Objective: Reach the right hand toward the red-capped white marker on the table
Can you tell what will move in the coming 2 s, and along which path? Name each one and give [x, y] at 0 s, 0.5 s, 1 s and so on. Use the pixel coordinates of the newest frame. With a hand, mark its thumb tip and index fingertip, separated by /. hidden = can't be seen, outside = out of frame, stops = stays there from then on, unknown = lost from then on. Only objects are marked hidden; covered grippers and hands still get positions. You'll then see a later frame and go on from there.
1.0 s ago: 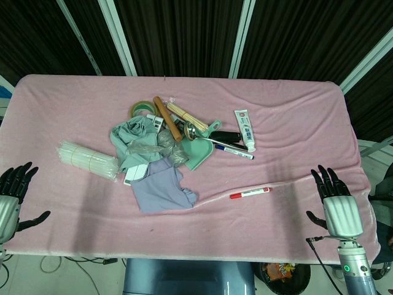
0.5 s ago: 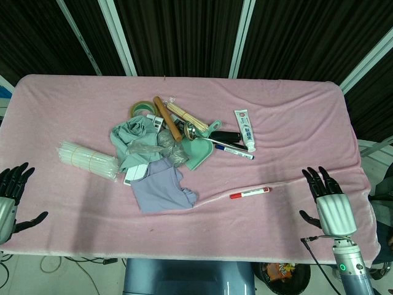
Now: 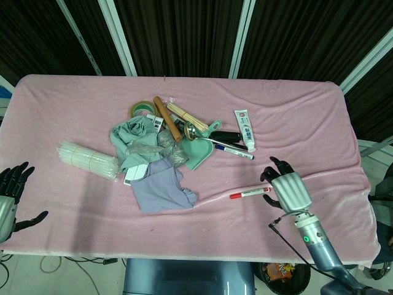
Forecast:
right robot hand: [264, 195]/[262, 180] [250, 195]/[247, 183] [251, 196]/[249, 187] [249, 197]/[247, 189] [247, 197]/[245, 190]

